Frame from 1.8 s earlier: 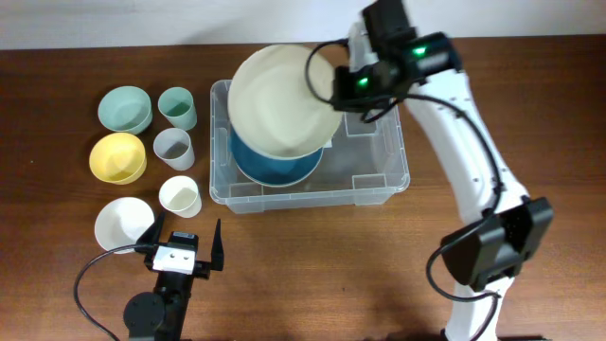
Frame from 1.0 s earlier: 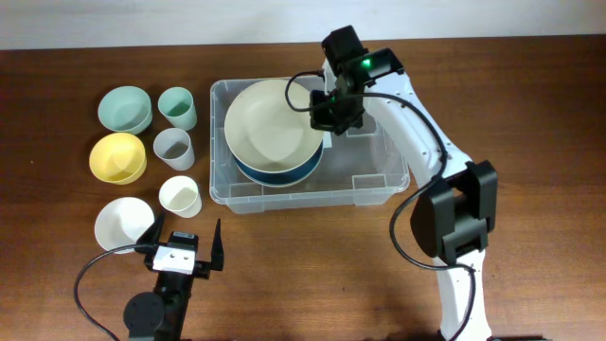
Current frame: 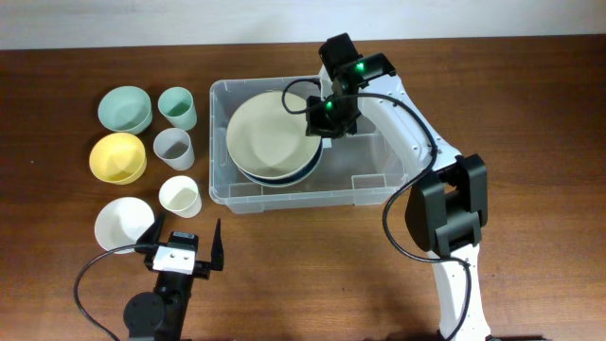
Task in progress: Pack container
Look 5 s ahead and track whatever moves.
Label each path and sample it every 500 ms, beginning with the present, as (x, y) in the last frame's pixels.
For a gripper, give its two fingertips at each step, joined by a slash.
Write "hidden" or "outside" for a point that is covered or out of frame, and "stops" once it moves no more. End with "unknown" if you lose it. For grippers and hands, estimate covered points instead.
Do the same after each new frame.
robot's left gripper: (165, 212)/(217, 220) (165, 212)/(217, 220) (165, 212)/(217, 220) (165, 212)/(217, 220) (165, 212)/(217, 220) (165, 212)/(217, 220) (165, 212)/(217, 220) (164, 212)/(217, 220) (131, 197)/(196, 202) (86, 75)/(153, 90) (76, 146)/(125, 127)
robot's right gripper: (307, 134)/(315, 135) (294, 132)/(324, 137) (297, 119)/(331, 124) (437, 47)/(486, 65) (523, 110)/(563, 142) (567, 138)/(597, 178) stops

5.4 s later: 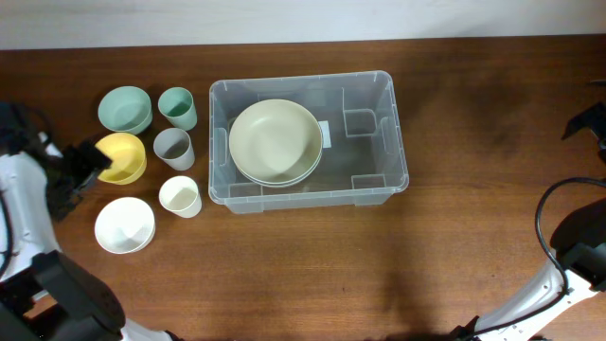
white bowl: (125, 225) (125, 225) (125, 225) (125, 225) (126, 225) (128, 224) (132, 219) (85, 162) (147, 78) (310, 59) (353, 103)
robot's left gripper: (77, 205)/(111, 167) (98, 248)/(129, 206) (96, 270)/(123, 227) (98, 269)/(124, 227) (112, 260)/(129, 233) (121, 258)/(129, 244) (122, 247)/(122, 246) (66, 210)/(66, 210) (114, 72)/(114, 72) (314, 70)/(314, 70) (329, 100)/(329, 100)

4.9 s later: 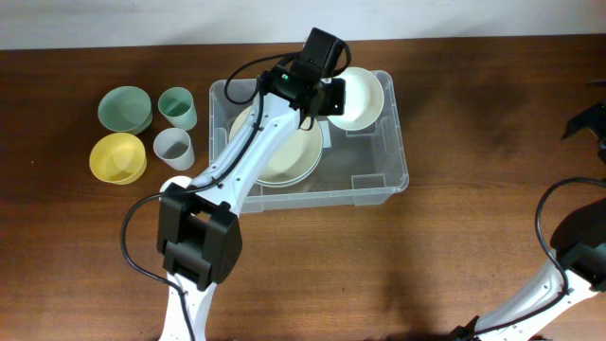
white bowl: (353, 99) (354, 122) (353, 136) (350, 142) stops
robot's left gripper: (329, 98)/(329, 98) (330, 124)/(330, 124) (331, 132)/(333, 132) (327, 126)/(342, 128) (328, 98)/(352, 103) (175, 55)/(229, 48) (74, 128)/(114, 95) (96, 176)/(127, 143) (90, 191)/(119, 156) (99, 198)/(125, 166) (110, 193)/(124, 174)

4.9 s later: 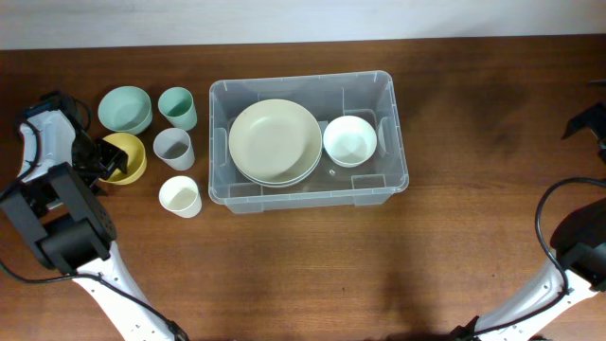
yellow bowl: (117, 158) (118, 159) (104, 171) (125, 107) (151, 37) (240, 62) (328, 87) (357, 112) (355, 132) (350, 139) (350, 139)
robot's left gripper: (108, 194)/(125, 173) (117, 183)/(118, 182) (96, 197)/(96, 197) (48, 157)/(48, 156) (151, 59)/(151, 58) (295, 63)/(295, 63) (331, 86)/(332, 86) (329, 118)/(329, 118) (333, 137)/(333, 137) (325, 136)/(348, 136) (317, 89)/(359, 92)

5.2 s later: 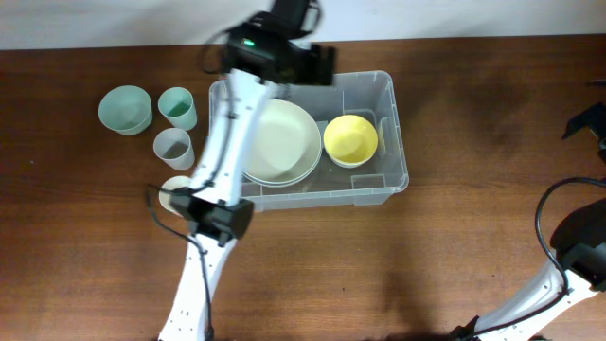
mint green bowl: (125, 110) (125, 110) (125, 110) (125, 110) (125, 110) (125, 110) (125, 110) (126, 110) (126, 113) (111, 112) (44, 87)
robot's left gripper: (274, 71)/(320, 70) (90, 102)/(128, 71) (84, 130)/(116, 97) (95, 137)/(124, 106) (101, 147)/(129, 116) (101, 150)/(129, 119) (100, 149)/(128, 119) (105, 146)/(125, 124) (113, 137)/(117, 133) (111, 134)/(111, 134) (33, 104)/(33, 104)

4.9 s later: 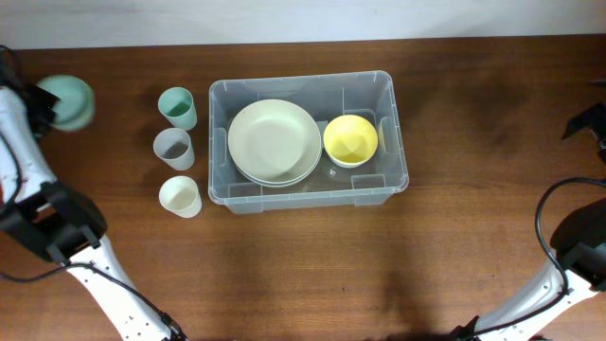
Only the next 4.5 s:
mint green bowl: (64, 102) (152, 43) (285, 51) (345, 95) (353, 119) (356, 131) (354, 134) (352, 136) stops
robot's left gripper: (45, 120)/(45, 120) (117, 39)/(117, 39) (289, 59)/(289, 59) (326, 98)/(326, 98) (336, 125)/(337, 125) (331, 126)/(333, 126) (327, 124)/(337, 126) (262, 85)/(308, 89) (108, 95)/(156, 76) (111, 97)/(156, 83)

